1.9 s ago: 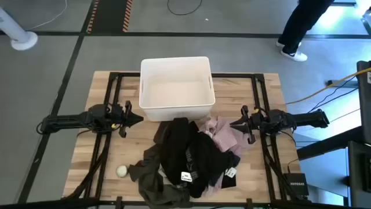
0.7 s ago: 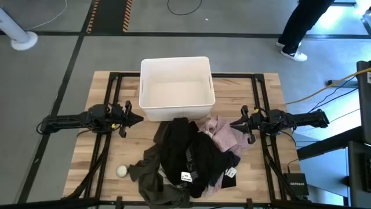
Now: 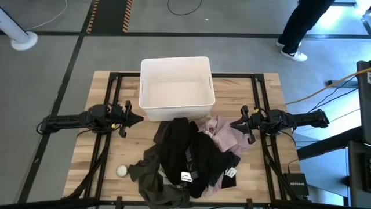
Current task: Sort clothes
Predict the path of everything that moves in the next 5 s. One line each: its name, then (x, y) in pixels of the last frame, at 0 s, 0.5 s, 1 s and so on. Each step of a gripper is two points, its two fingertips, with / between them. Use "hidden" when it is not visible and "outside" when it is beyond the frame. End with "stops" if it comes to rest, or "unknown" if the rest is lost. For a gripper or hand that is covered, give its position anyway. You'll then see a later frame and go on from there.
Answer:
robot's left gripper: (144, 119)/(144, 120) (144, 119)/(144, 120) (135, 109)/(135, 110) (135, 104)/(135, 105) (147, 105)/(147, 105) (147, 103)/(147, 103) (147, 104)/(147, 104) (147, 104)/(147, 104) stops
robot's right gripper: (230, 127)/(230, 124) (230, 127)/(230, 124) (230, 127)/(230, 124) (232, 125)/(231, 122) (245, 108)/(244, 107) (259, 101)/(255, 96) (238, 120)/(236, 111) (236, 136)/(237, 127) (236, 154)/(238, 143) (225, 143)/(228, 134) (223, 130)/(225, 121)

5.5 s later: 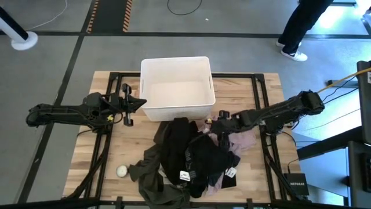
pink shirt: (225, 141) (224, 134) (223, 128) (221, 117) (218, 90) (214, 63) (194, 80) (201, 95) (197, 92) (193, 90) (193, 90)
robot's right gripper: (215, 136)/(215, 128) (213, 131)/(213, 130) (214, 105)/(214, 105) (223, 72)/(223, 72) (248, 12)/(248, 12) outside (175, 41)/(175, 41) (188, 69)/(189, 68) (204, 80)/(207, 71) (224, 100)/(227, 92) (221, 109)/(226, 103)

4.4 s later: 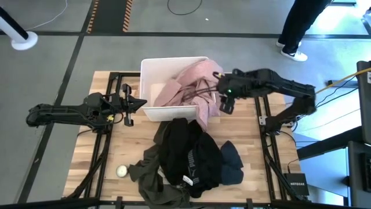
robot's right gripper: (220, 97)/(224, 88) (224, 107)/(228, 101) (212, 100)/(218, 95) (212, 81)/(220, 75) (191, 72)/(196, 64) (177, 89)/(179, 79) (212, 96)/(217, 87) (215, 114)/(218, 107) (196, 119)/(198, 111) (195, 85)/(200, 76) (219, 96)/(224, 88)

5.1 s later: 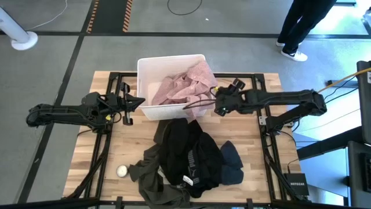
pink shirt: (187, 89) (184, 87) (182, 88) (182, 88) (182, 88) (181, 88) (180, 90) (178, 92) stops
robot's right gripper: (219, 96)/(224, 89) (213, 85)/(219, 79) (211, 72)/(212, 71) (216, 83)/(218, 79) (209, 88)/(213, 80) (208, 76)/(209, 75) (196, 61)/(196, 61) (181, 71)/(184, 65) (208, 94)/(210, 85) (209, 109)/(211, 102) (196, 115)/(198, 108)

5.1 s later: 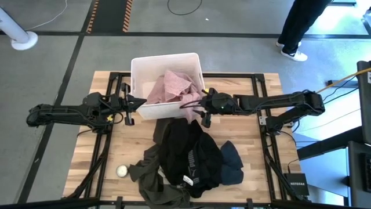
black socks with tag: (198, 167) (198, 167) (198, 167) (198, 167) (198, 167) (198, 167) (198, 167) (198, 167) (199, 165) (197, 151) (191, 129)
robot's right gripper: (193, 111)/(195, 103) (180, 105)/(183, 97) (187, 82)/(191, 74) (198, 123)/(198, 114) (182, 108)/(185, 99) (190, 77)/(195, 70) (202, 126)/(204, 117) (206, 171)/(205, 157) (202, 165)/(200, 155) (206, 157)/(206, 156) (202, 132)/(202, 132)

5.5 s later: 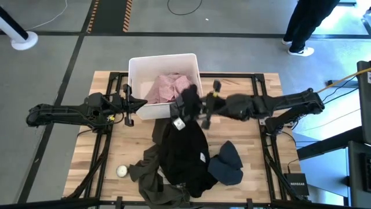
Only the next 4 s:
black socks with tag: (186, 107) (183, 88) (180, 68) (180, 73) (180, 78) stops
robot's right gripper: (191, 100)/(191, 99) (191, 59)/(192, 58) (185, 58)/(187, 56) (189, 75)/(193, 67) (199, 126)/(199, 116) (219, 163)/(219, 154) (227, 172)/(229, 163) (225, 171)/(228, 160) (223, 162)/(223, 155)

